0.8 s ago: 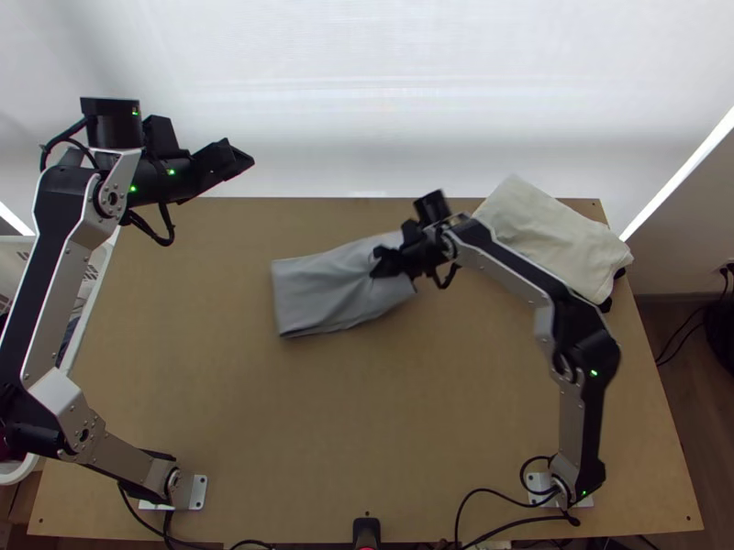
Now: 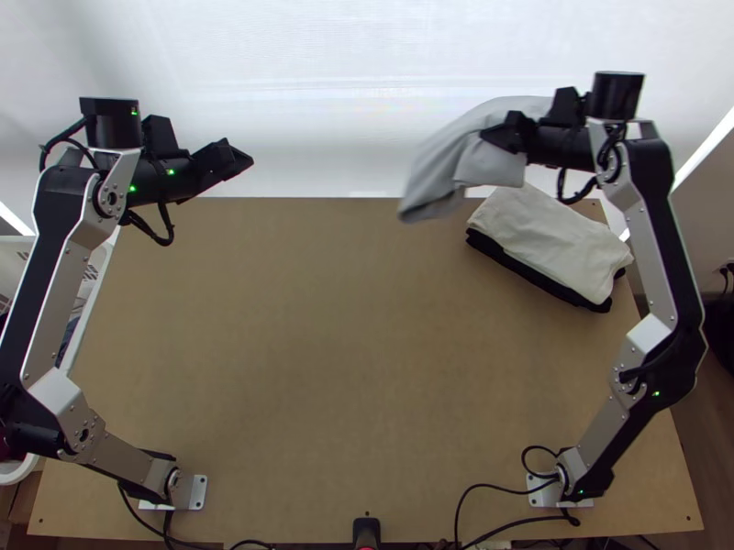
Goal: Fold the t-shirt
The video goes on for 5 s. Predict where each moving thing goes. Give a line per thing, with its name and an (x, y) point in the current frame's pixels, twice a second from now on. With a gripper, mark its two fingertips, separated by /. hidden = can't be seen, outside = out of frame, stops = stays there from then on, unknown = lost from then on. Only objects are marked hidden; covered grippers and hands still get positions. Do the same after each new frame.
folded grey t-shirt: (473, 152) (510, 162) (522, 168) (533, 194) (540, 213) (546, 226) stops
robot's left gripper: (238, 166)/(238, 166) (232, 165)/(232, 165) (228, 163)/(228, 163) (228, 163)/(228, 163) (224, 162)/(224, 162) (220, 164)/(220, 164) (218, 164)/(218, 164) (207, 162)/(207, 162) (177, 158)/(177, 158) (110, 135)/(110, 135) (61, 171)/(61, 171)
robot's right gripper: (483, 130)/(483, 130) (528, 136)/(528, 136) (537, 138)/(537, 138) (562, 170)/(562, 170) (575, 207)/(575, 207) (638, 213)/(638, 213) (645, 161)/(645, 161) (597, 203)/(597, 203) (624, 202)/(624, 202) outside (681, 146)/(681, 146)

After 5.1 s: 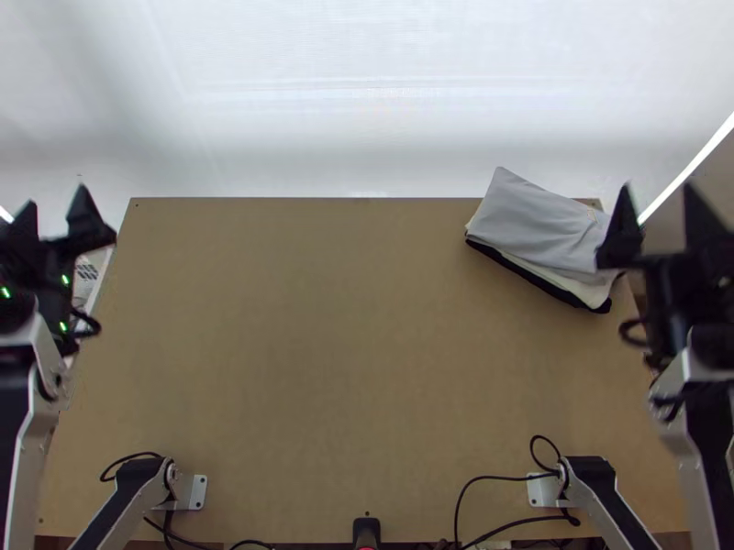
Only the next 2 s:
robot's left gripper: (61, 190)/(61, 190) (108, 286)/(108, 286) (136, 320)/(136, 320) (154, 329)/(154, 329) (145, 329)/(145, 329)
robot's right gripper: (657, 180)/(657, 180) (578, 283)/(578, 283) (551, 325)/(551, 325) stops

